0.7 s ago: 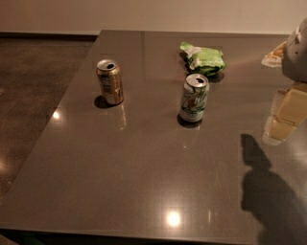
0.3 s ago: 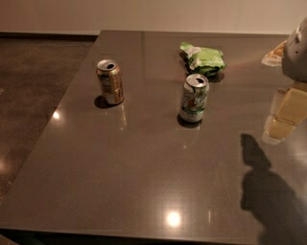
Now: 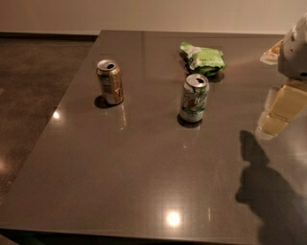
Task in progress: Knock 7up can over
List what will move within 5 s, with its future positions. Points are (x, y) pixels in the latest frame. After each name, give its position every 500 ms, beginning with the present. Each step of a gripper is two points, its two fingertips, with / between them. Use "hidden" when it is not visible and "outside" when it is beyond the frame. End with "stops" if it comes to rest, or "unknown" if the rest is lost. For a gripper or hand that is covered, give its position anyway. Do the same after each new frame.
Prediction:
green and white 7up can: (194, 98) (194, 98) (194, 98) (194, 98) (194, 98) (194, 98) (195, 96) (196, 93) (199, 91) (202, 92) (207, 100)
robot gripper: (262, 136)/(261, 60) (240, 124)/(248, 57) (220, 116)/(234, 57) (204, 111)/(220, 59) (192, 111)/(208, 64) (187, 113)/(202, 68) (186, 107)/(198, 72) (187, 99)/(194, 76) (190, 97)/(194, 78) (196, 101)/(197, 82) (202, 112)/(201, 89)

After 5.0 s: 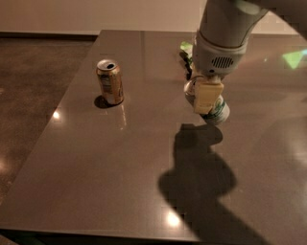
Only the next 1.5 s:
green and white 7up can: (207, 100) (207, 108) (196, 120) (179, 133)
robot gripper: (202, 112)/(201, 89) (202, 122)/(200, 97) (204, 133)/(193, 96) (209, 144)/(183, 92)

